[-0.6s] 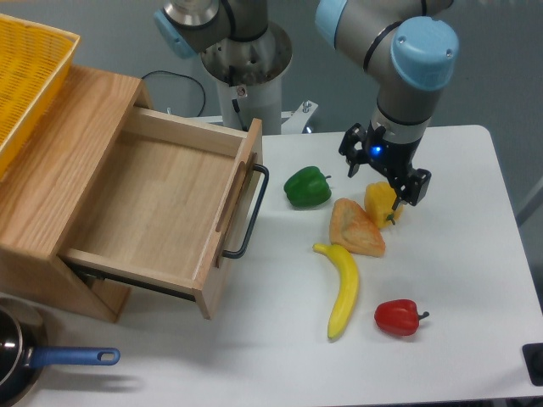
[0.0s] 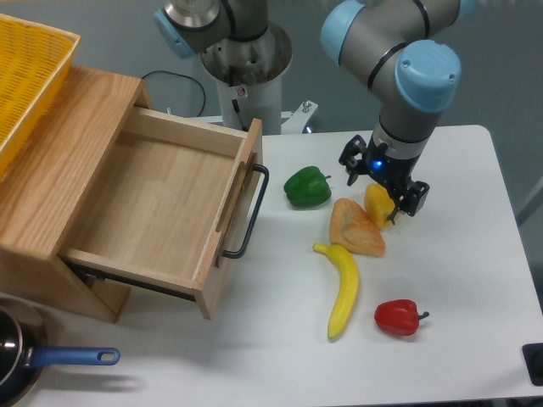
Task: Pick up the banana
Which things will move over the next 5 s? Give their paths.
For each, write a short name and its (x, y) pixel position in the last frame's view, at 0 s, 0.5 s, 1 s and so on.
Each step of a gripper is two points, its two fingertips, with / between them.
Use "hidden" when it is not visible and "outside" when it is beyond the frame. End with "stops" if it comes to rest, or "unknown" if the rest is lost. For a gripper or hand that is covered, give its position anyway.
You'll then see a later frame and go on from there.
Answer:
gripper: (392, 214)/(352, 184) (389, 213)/(350, 184) (392, 219)/(348, 197) (382, 236)/(337, 219) (379, 264)/(333, 251) (379, 280)/(335, 267) (386, 291)/(341, 277) (377, 297)/(333, 282) (373, 298)/(330, 284) (369, 299)/(331, 286) (363, 298)/(336, 289)

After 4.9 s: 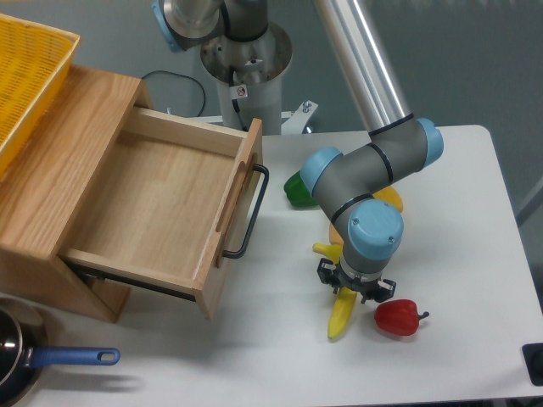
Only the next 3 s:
yellow banana: (344, 287) (345, 287) (346, 287) (345, 286) (347, 282) (337, 275) (326, 269)
gripper: (363, 299)/(336, 289) (360, 297)/(340, 291) (359, 298)/(343, 292) (358, 298)/(341, 290) (361, 296)/(345, 286) (353, 291)/(336, 280) (338, 282)/(322, 270)

